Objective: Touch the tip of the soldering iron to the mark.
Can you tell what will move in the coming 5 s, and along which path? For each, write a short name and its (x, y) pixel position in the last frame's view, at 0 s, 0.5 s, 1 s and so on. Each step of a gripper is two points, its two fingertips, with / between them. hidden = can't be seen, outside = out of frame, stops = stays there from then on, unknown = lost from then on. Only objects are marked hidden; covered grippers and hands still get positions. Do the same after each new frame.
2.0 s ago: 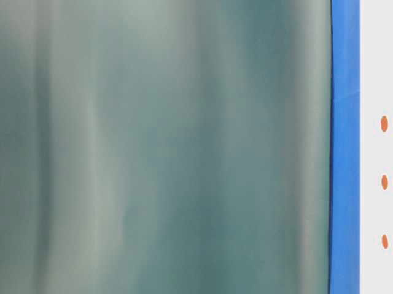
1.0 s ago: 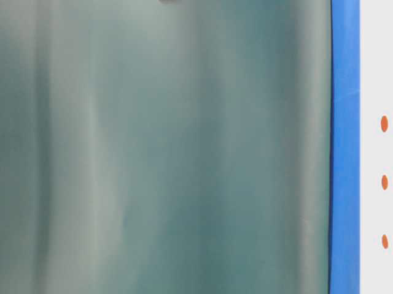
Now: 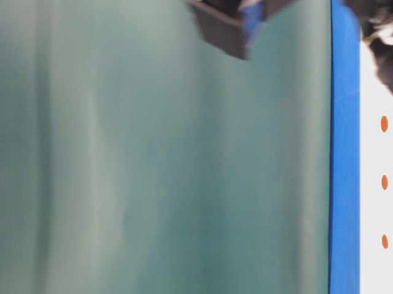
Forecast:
red soldering iron: hidden hidden hidden hidden hidden hidden (265, 148) (273, 137) (281, 127) (287, 118) (287, 118)
black robot gripper: outside outside outside (392, 138)/(392, 141) (358, 134)/(356, 137) (315, 129)/(310, 133) (280, 124)/(273, 127) (286, 114)/(280, 118) (292, 104)/(286, 108) (297, 96)/(291, 100) (298, 96)/(292, 100)

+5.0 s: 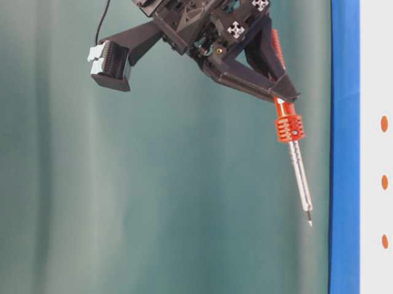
red soldering iron: (287, 118) (321, 129) (349, 138) (351, 137) (351, 137) (351, 137) (336, 137) (321, 136) (285, 127) (270, 93) (271, 72)
black robot gripper: (298, 96)/(292, 100) (331, 108)/(325, 112) (357, 118)/(351, 122) (360, 116)/(354, 121) (360, 116)/(354, 121) (360, 116)/(354, 121) (345, 116)/(339, 120) (331, 116)/(325, 119) (294, 106)/(288, 110) (280, 70)/(274, 75) (281, 48)/(274, 53)

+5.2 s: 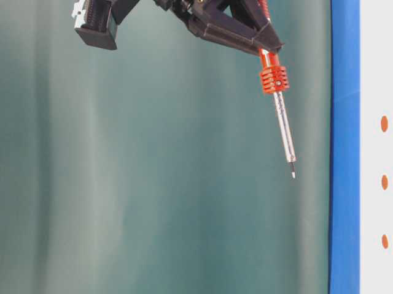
red soldering iron: (272, 70) (272, 70) (309, 74) (340, 78) (351, 80) (352, 80) (353, 80) (353, 80) (324, 79) (288, 79) (277, 65)
black robot gripper: (281, 47)/(275, 51) (281, 47)/(275, 51) (317, 50)/(311, 55) (349, 55)/(343, 60) (361, 56)/(355, 61) (362, 55)/(356, 61) (363, 55)/(357, 61) (363, 55)/(357, 61) (334, 55)/(328, 61) (299, 56)/(292, 61) (288, 42)/(281, 47)

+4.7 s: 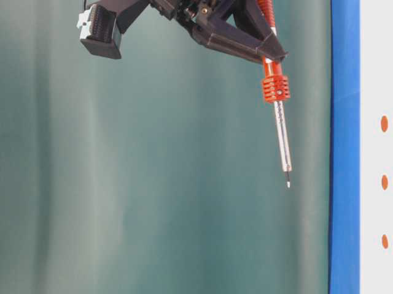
red soldering iron: (274, 78) (279, 56) (285, 12) (285, 12) (297, 14) (317, 15) (336, 15) (355, 15) (355, 16) (355, 16) (327, 17)
black robot gripper: (285, 56)/(278, 61) (289, 34)/(283, 38) (294, 0)/(288, 0) (294, 0)/(288, 0) (306, 0)/(300, 0) (325, 0)/(319, 0) (344, 0)/(338, 0) (363, 0)/(357, 0) (363, 0)/(357, 0) (363, 0)/(357, 0) (336, 0)/(330, 0)

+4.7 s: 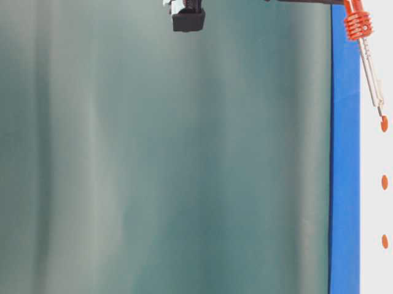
red soldering iron: (355, 16) (309, 17) (274, 15) (284, 0) (344, 0) (367, 26) (384, 182) (392, 216) hidden hidden hidden
black robot gripper: (363, 0)/(357, 0) (319, 0)/(312, 1) (287, 0)/(280, 1) (298, 0)/(290, 0) outside (388, 18)/(376, 18) (392, 145)/(390, 149) (392, 176)/(392, 180) outside outside outside

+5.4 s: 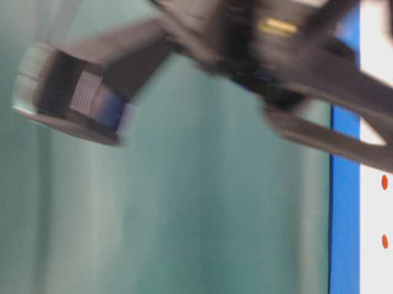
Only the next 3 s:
black robot gripper: (392, 150)/(392, 171) (332, 168)/(312, 175) (274, 131)/(258, 136) (227, 89)/(219, 95) outside outside outside

